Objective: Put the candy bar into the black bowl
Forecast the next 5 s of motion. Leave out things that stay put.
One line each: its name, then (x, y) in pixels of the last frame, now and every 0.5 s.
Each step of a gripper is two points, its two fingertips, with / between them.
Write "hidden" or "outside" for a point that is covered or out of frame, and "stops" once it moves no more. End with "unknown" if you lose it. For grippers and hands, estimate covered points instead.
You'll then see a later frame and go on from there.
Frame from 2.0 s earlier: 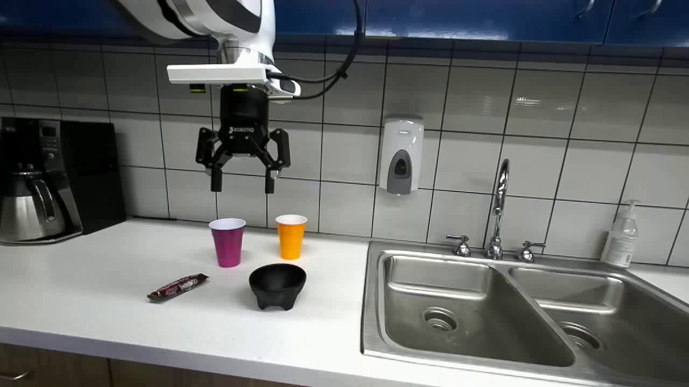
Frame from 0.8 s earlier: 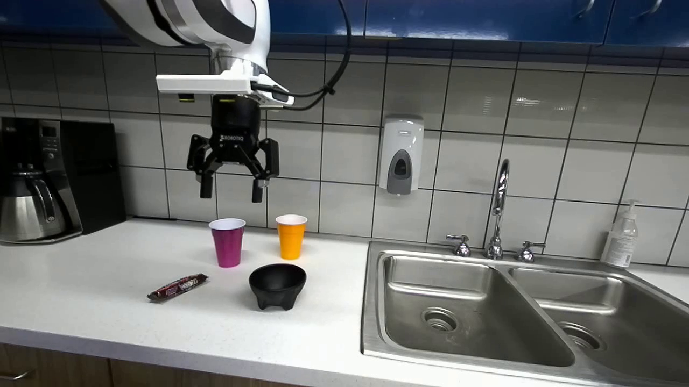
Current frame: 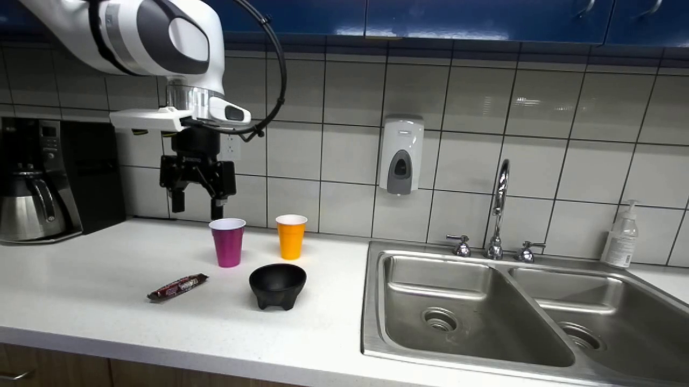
gripper: (218, 219)/(180, 212) (195, 223)/(160, 219) (181, 229)/(148, 225) (169, 239)/(143, 233) (165, 253)/(145, 245) (166, 268)/(148, 257) (175, 272)/(157, 261) (182, 275)/(165, 265) (186, 280)/(169, 270) (188, 286)/(172, 276) (185, 291)/(176, 285)

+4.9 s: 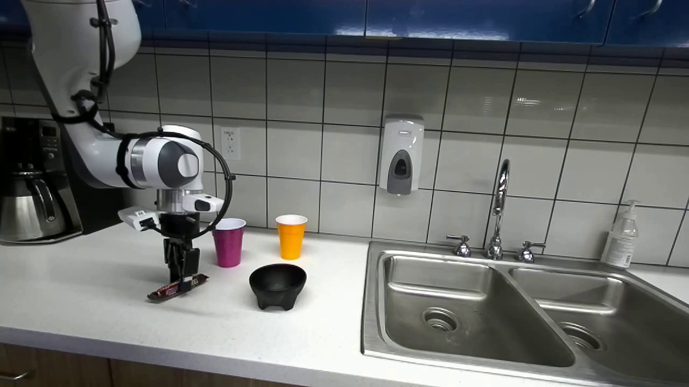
dark red candy bar: (178, 287) (179, 288) (178, 286) (171, 272) (174, 259) (189, 250) (214, 247) (237, 248) (253, 253) (262, 264) (265, 274)
gripper: (186, 290)/(175, 283) (183, 290)/(180, 288) (182, 289)/(179, 287) (174, 275)/(172, 273) (176, 260)/(172, 258) (192, 252)/(189, 250) (219, 247)/(215, 245) (241, 250)/(237, 248) (258, 256)/(253, 254) (265, 268)/(260, 265) (269, 277)/(263, 274)

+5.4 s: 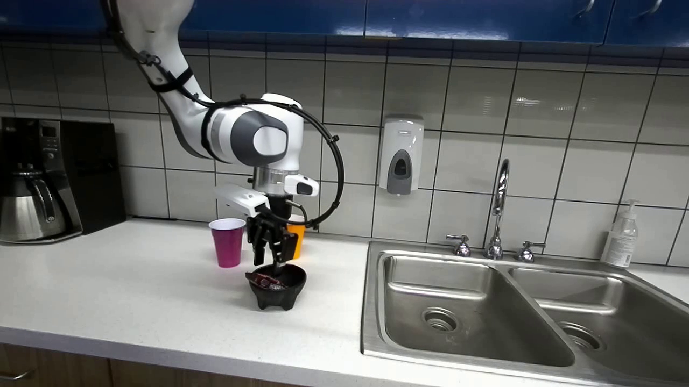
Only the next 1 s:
gripper: (276, 277)/(258, 267) (281, 268)/(255, 254) (266, 259)/(236, 245)

